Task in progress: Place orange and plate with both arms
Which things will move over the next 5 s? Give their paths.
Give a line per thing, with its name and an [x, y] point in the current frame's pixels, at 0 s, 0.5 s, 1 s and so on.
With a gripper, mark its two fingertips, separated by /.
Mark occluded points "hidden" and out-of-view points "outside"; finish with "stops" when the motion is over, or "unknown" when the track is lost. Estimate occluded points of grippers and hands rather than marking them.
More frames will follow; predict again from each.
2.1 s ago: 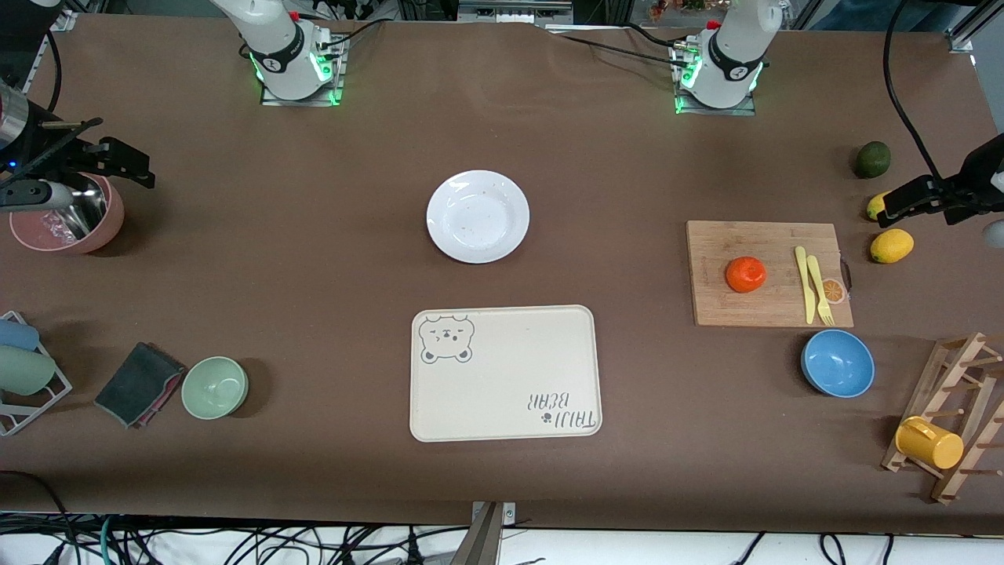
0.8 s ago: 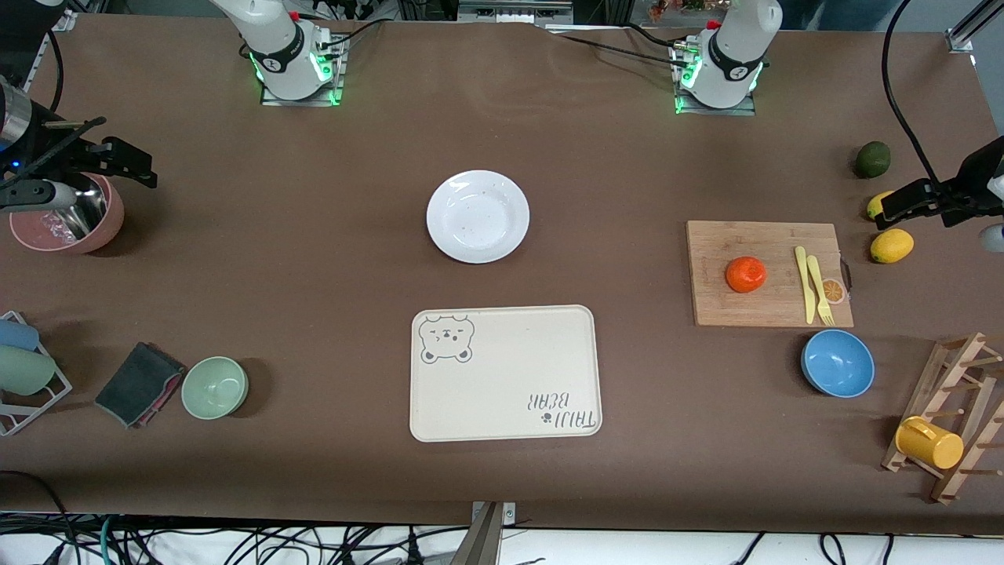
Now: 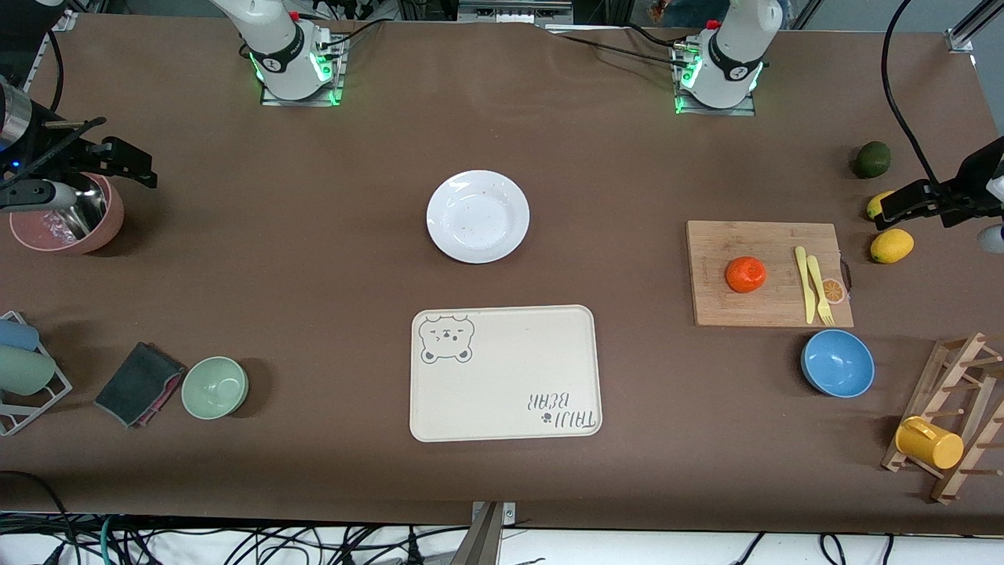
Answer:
robot's left gripper: [879, 223]/[941, 221] [878, 223]/[940, 221] [871, 223]/[932, 222] [870, 223]/[932, 222] [870, 223]/[932, 222] [870, 223]/[932, 222] [870, 223]/[932, 222] [870, 223]/[932, 222] [870, 223]/[932, 222] [870, 223]/[932, 222] [819, 254]/[870, 254]

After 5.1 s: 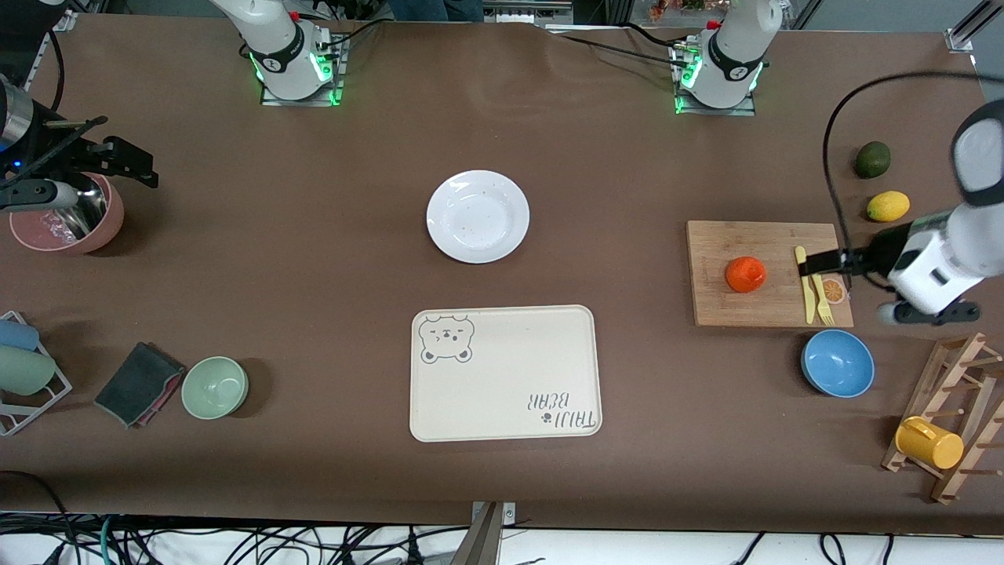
orange: [745, 275] [745, 275] [745, 275] [745, 275] [743, 276] [717, 275] [637, 261] [571, 237] hidden hidden hidden
robot's left gripper: [802, 270]/[850, 270] [770, 298]/[818, 299] [738, 290]/[780, 290] [730, 277]/[771, 277] [731, 279]/[760, 280] [712, 282]/[742, 282] [622, 268]/[652, 261] [536, 236]/[564, 225] [488, 230]/[515, 219] [481, 223]/[508, 213] [471, 237]/[507, 221]

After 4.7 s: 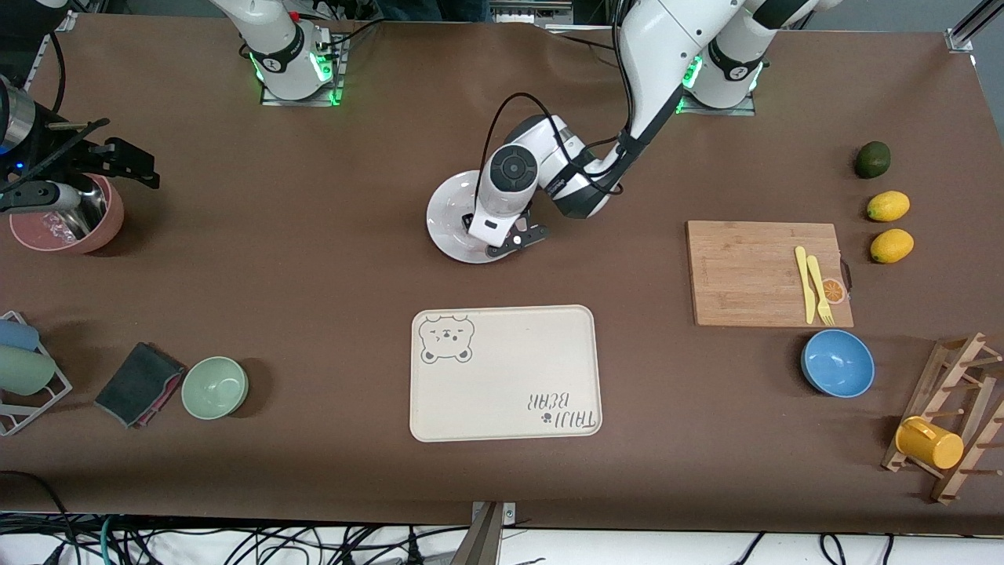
orange: hidden [491, 221] [491, 221] [491, 221] [491, 221] [491, 221] [491, 221] [491, 222] [494, 231] [499, 270] [506, 339]
white plate: [477, 217] [477, 217] [477, 217] [477, 217] [477, 217] [477, 217] [477, 217] [477, 217] [480, 225] [486, 262] [494, 327]
robot's left gripper: [477, 226]/[507, 214] [482, 247]/[519, 229] [558, 285]/[596, 264] [657, 316]/[699, 301] [750, 303]/[797, 300] [804, 280]/[856, 280] [840, 250]/[902, 251] [846, 214]/[911, 219] [846, 214]/[907, 218] [848, 214]/[908, 218] [855, 212]/[916, 216]
robot's right gripper: [93, 186]/[154, 182] [97, 181]/[157, 177] [149, 163]/[203, 156] [270, 219]/[304, 214] [370, 236]/[399, 229] [418, 235]/[440, 222] [431, 230]/[451, 217] [440, 226]/[446, 221] [445, 227]/[446, 226] [439, 259]/[440, 259] [453, 317]/[454, 317]

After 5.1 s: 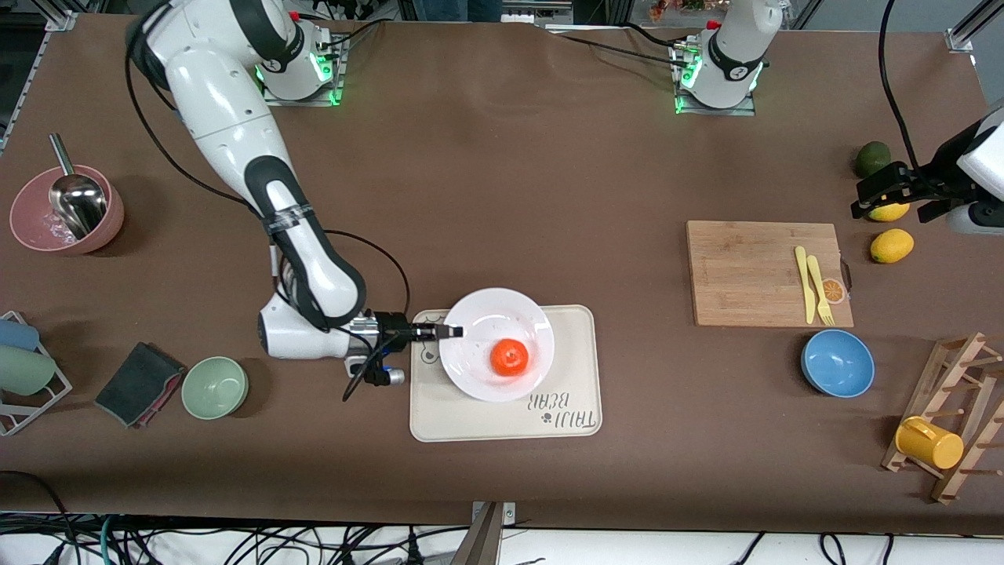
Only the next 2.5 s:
orange: [508, 356] [516, 388] stops
white plate: [496, 344] [505, 373] stops
robot's right gripper: [460, 333]/[461, 333] [471, 355]/[473, 355] [453, 362]/[474, 361] [397, 361]/[433, 342] [261, 337]/[312, 314] [147, 240]/[212, 225]

